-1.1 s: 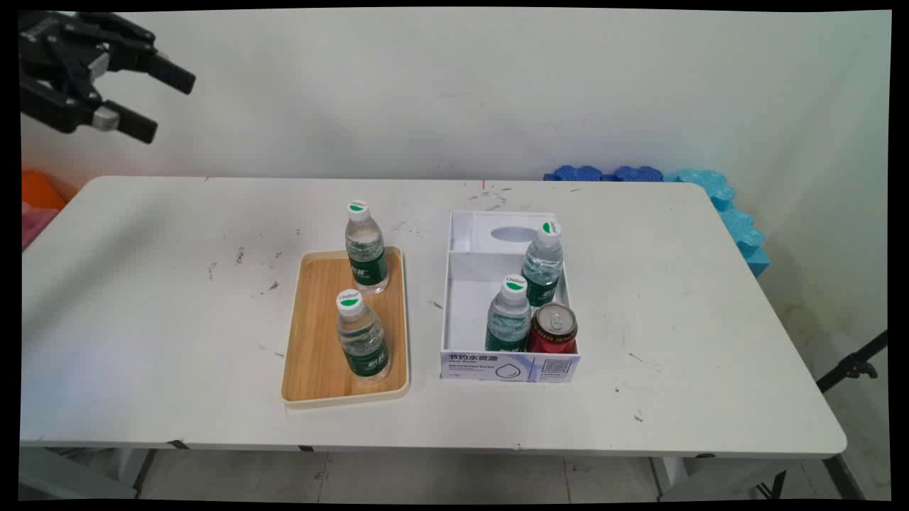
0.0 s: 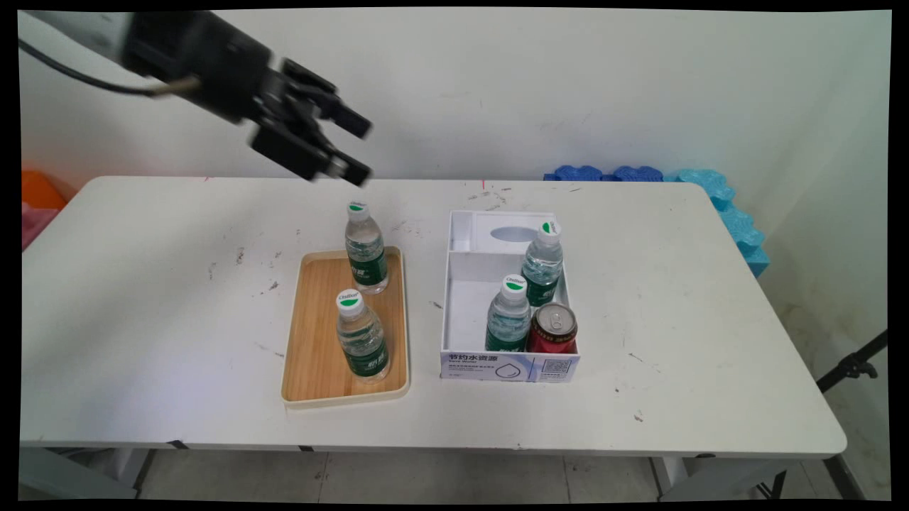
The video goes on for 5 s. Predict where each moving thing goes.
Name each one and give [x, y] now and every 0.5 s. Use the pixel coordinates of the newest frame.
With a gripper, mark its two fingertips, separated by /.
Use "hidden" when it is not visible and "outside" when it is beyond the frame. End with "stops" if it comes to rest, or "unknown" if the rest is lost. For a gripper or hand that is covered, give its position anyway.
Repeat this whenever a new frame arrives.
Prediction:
clear water bottle with green label: [508, 322] [508, 322] [508, 322] [508, 322] [508, 322] [505, 318] [499, 310] [492, 299] [455, 247] [397, 214] [366, 224]
black robot gripper: [366, 177]/[368, 129] [438, 246]/[432, 193] [467, 294]/[462, 236] [486, 311]/[481, 256] [505, 328]/[501, 276] [510, 329]/[506, 281] [506, 319]/[501, 277] [500, 306]/[495, 269] [462, 251]/[455, 212] [398, 216]/[394, 174] [366, 226]/[364, 186]

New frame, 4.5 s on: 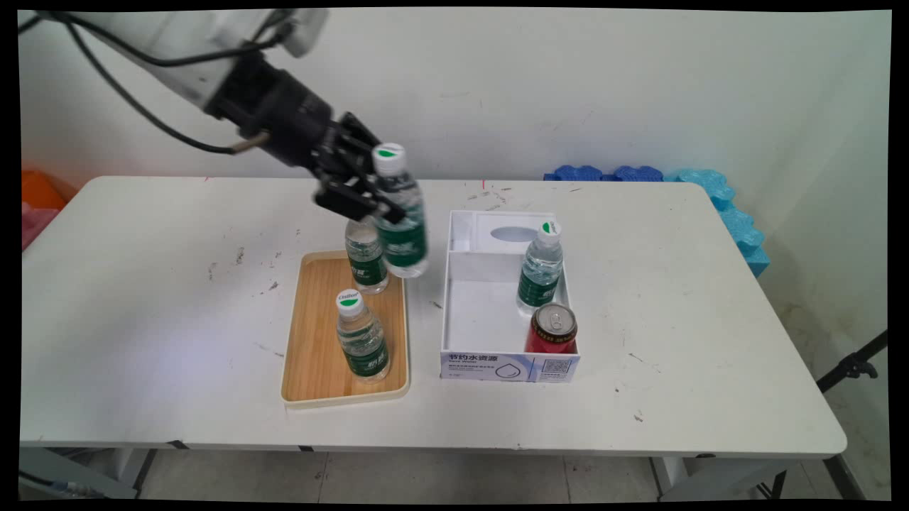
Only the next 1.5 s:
clear water bottle with green label: [399, 213] [368, 223] [336, 233] [311, 241]
black robot gripper: [401, 216]/[396, 173] [369, 225]/[366, 185] [337, 235]/[335, 198] [311, 243]/[311, 207]

